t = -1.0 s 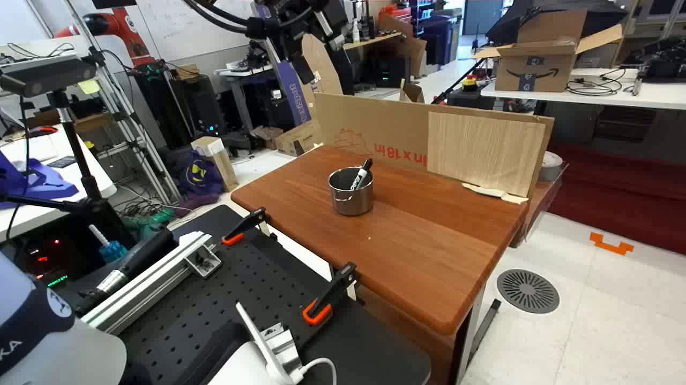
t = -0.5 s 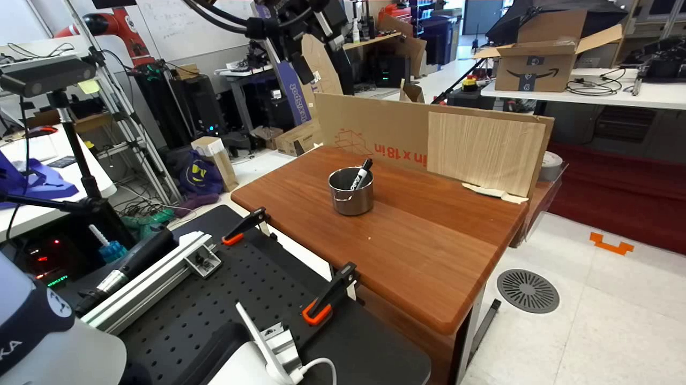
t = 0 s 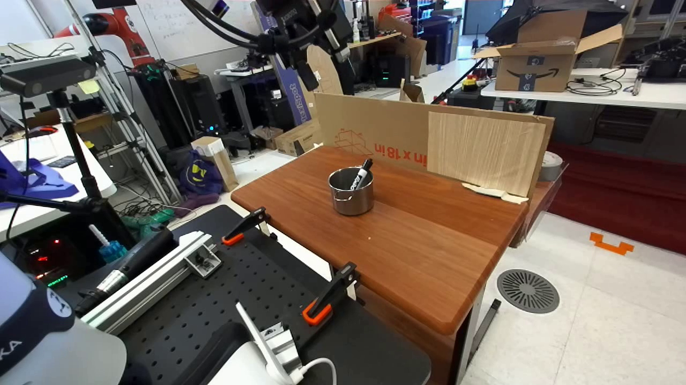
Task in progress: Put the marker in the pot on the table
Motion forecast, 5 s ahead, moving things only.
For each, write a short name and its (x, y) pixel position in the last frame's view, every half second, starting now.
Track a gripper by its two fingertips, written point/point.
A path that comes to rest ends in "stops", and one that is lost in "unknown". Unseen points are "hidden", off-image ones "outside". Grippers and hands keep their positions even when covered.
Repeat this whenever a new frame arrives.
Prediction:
black and white marker: (357, 182) (357, 182) (357, 182) (357, 182) (357, 182) (358, 182) (361, 180) (364, 173) (374, 156) (386, 153) (398, 165)
gripper: (349, 78)/(316, 88) (360, 114)/(326, 115) (375, 134)/(341, 132) (382, 154)/(349, 150) (384, 161)/(350, 157) (381, 167)/(360, 164) (376, 166)/(369, 165) (379, 162)/(371, 161) (392, 138)/(385, 136) (411, 124)/(403, 121) (419, 141)/(411, 139)

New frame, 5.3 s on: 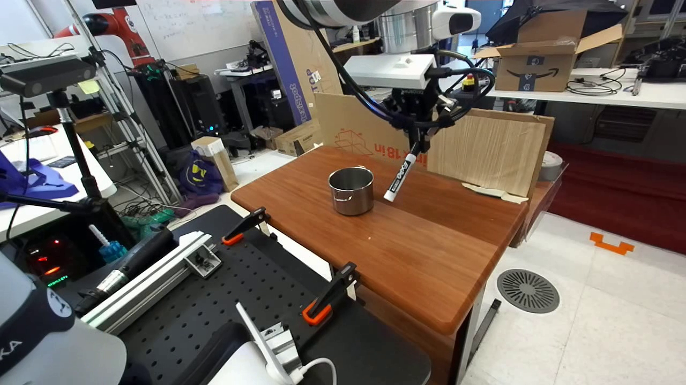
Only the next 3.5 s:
black and white marker: (404, 171) (416, 182) (419, 188) (419, 194) (421, 200) (430, 204) (436, 206) (438, 206)
gripper: (425, 151)/(417, 149) (435, 163)/(427, 162) (436, 173)/(428, 172) (432, 186)/(424, 185) (439, 188)/(423, 185) (448, 184)/(413, 180) (450, 183)/(413, 178) (450, 174)/(412, 170)

